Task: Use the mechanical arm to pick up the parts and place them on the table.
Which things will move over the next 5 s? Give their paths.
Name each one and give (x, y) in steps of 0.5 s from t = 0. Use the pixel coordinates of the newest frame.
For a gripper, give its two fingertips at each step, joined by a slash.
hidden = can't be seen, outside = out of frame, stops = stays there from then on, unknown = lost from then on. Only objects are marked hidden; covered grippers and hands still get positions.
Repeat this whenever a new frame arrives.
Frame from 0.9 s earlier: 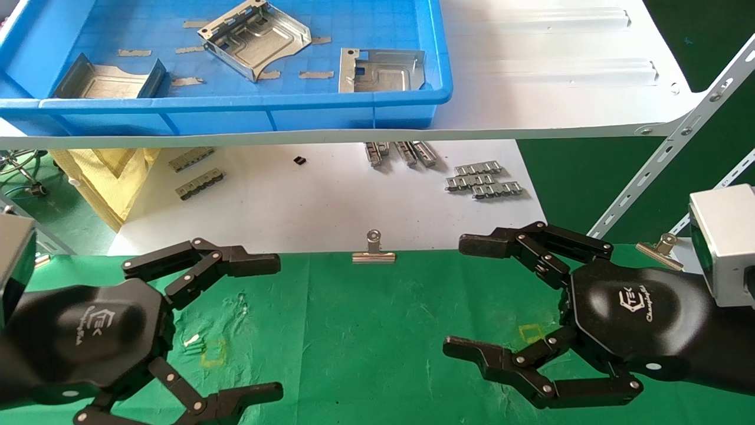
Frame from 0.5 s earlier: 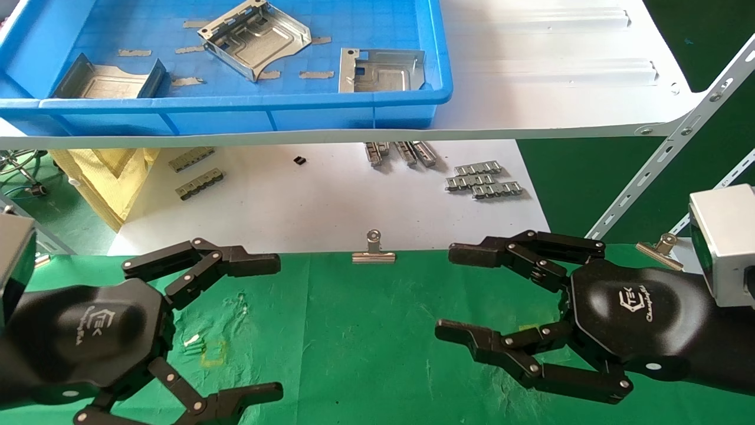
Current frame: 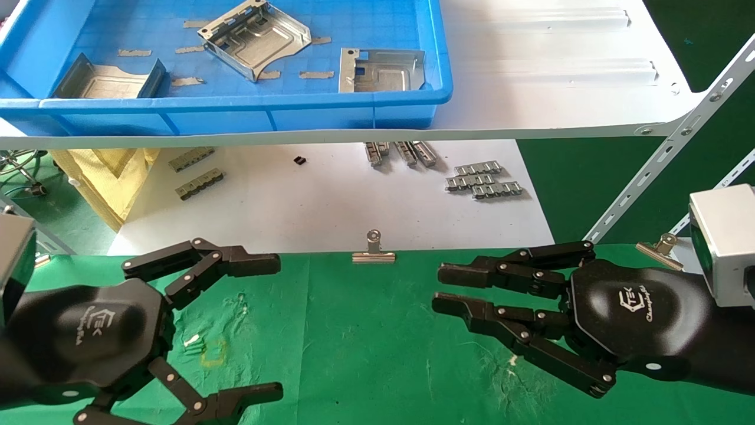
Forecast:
silver stamped metal bracket: (255, 39) (255, 39) (255, 39) (257, 40) (262, 41) (267, 42) (278, 19) (293, 62) (253, 201) (210, 331) (212, 349)
robot's left gripper: (283, 368)/(279, 265) (277, 328)/(268, 232) (248, 87)/(213, 33) (258, 22)/outside (261, 31)/(226, 4) (252, 26)/(232, 10) outside (274, 15)/(269, 6) (245, 178)/(244, 167) (217, 290)/(217, 282) (214, 312)/(215, 303)
robot's right gripper: (478, 301)/(480, 274) (478, 290)/(478, 284) (478, 289)/(478, 285) (478, 289)/(478, 285) (478, 289)/(478, 285) (478, 289)/(478, 285) (478, 289)/(478, 285) (478, 289)/(478, 285) (478, 296)/(479, 278) (483, 315)/(486, 264) (492, 332)/(496, 253)

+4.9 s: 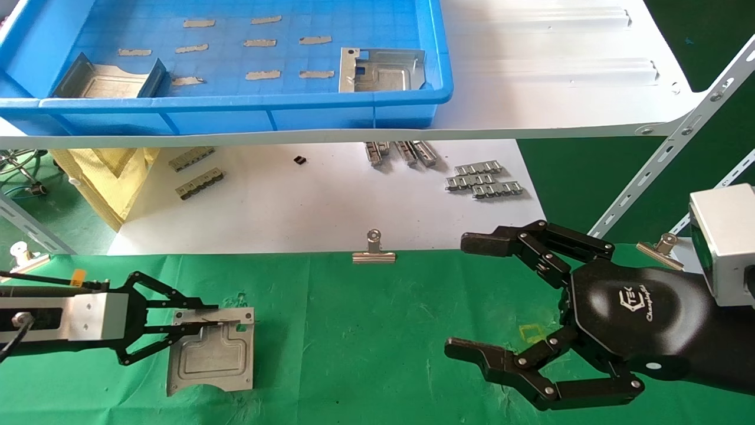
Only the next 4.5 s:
robot's left gripper: (214, 310)/(215, 302) (214, 303)/(214, 287) (214, 298)/(206, 265) (223, 301)/(211, 251) (244, 296)/(230, 238) (261, 300)/(248, 233) (276, 332)/(267, 246) (284, 377)/(281, 270) (284, 371)/(280, 267) (283, 369)/(279, 266)

